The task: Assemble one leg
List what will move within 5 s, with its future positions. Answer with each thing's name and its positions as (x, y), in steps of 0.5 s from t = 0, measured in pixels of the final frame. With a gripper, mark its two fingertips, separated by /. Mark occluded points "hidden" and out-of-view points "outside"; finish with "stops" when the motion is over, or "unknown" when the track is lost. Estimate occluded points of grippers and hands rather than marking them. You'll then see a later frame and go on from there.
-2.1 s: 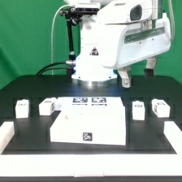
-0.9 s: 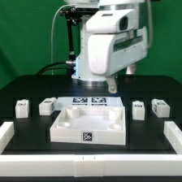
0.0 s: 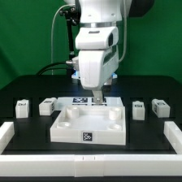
white square tabletop: (90, 125) (90, 125) (90, 125) (90, 125) (90, 126) (90, 127) (98, 129) (116, 133) (127, 137) (131, 139) (135, 141)
gripper: (100, 102)/(106, 93) (97, 109)/(98, 100) (97, 117)/(98, 106) (96, 121)/(97, 110) (96, 117)/(97, 113) (96, 115)/(96, 114) (99, 116)/(99, 115) (115, 121)/(114, 119) (129, 124)/(128, 123) (131, 126)/(131, 125) (131, 127)/(131, 126)

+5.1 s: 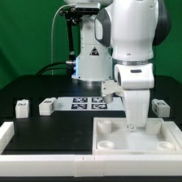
gripper: (132, 129)/(130, 124) (133, 133)/(129, 120) (131, 125)/(129, 114) (133, 115)/(133, 105) (127, 114)/(140, 105) (134, 106)/(157, 102) (153, 103)/(177, 100) (157, 103)/(180, 99) (153, 102)/(176, 99) (152, 105)/(175, 102) (152, 109)/(174, 106)

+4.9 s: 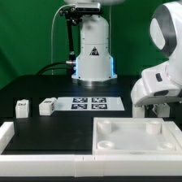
white table leg with tags: (161, 108) (161, 108) (161, 107) (160, 99) (161, 91) (161, 93) (160, 92) (162, 96) (164, 101) (167, 103) (173, 106)
gripper: (152, 108)/(175, 105) (154, 109)/(172, 107) (158, 109)/(168, 107) (156, 96)/(166, 95) (156, 90)/(167, 89) (154, 89)/(166, 87) (153, 90)/(165, 88) (153, 95)/(165, 93) (157, 98)/(169, 96) (155, 101)/(167, 100) (166, 101)/(180, 99)

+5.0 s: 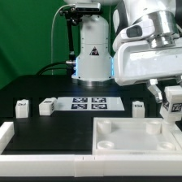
white table leg with tags: (173, 106) (180, 104) (175, 113) (170, 122) (169, 124) (168, 126) stops
gripper: (166, 101)/(180, 99) (174, 99)/outside (169, 108)/outside (162, 117)/(176, 115) (161, 120)/(176, 118) (159, 122)/(173, 120) (156, 123)/(174, 121) (149, 125)/(180, 120) (154, 120)/outside (154, 123)/outside (153, 123)/outside

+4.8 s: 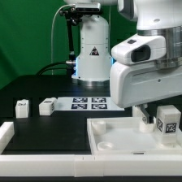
white square tabletop: (133, 140) (133, 140) (133, 140) (134, 139) (135, 139) (135, 139) (135, 139) (135, 139) (135, 138) stops
white table leg with tags: (167, 127) (167, 127) (169, 126) (169, 126) (169, 124) (172, 123) (174, 124) (175, 125) (174, 125) (173, 125) (172, 125)
gripper: (152, 122)/outside (155, 123)/outside (157, 122)/outside (162, 121)/(177, 117) (160, 119)/(177, 119) (171, 116)/outside (165, 114)/outside (162, 119)/outside (163, 123)/outside (166, 124)/outside (168, 122)/(180, 118)

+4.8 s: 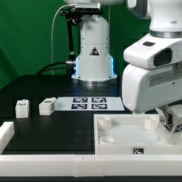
white table leg with tags: (173, 125) (170, 125) (167, 125) (167, 124) (168, 125) stops
gripper: (169, 122)/(180, 118) (168, 123)/(180, 118) (158, 120)/(174, 118) (162, 118)/(177, 121) (166, 118)/(180, 122) (156, 118)/outside (154, 124)/outside (155, 125)/outside (160, 122)/(175, 118) (164, 118)/(180, 120) (168, 118)/(179, 123)

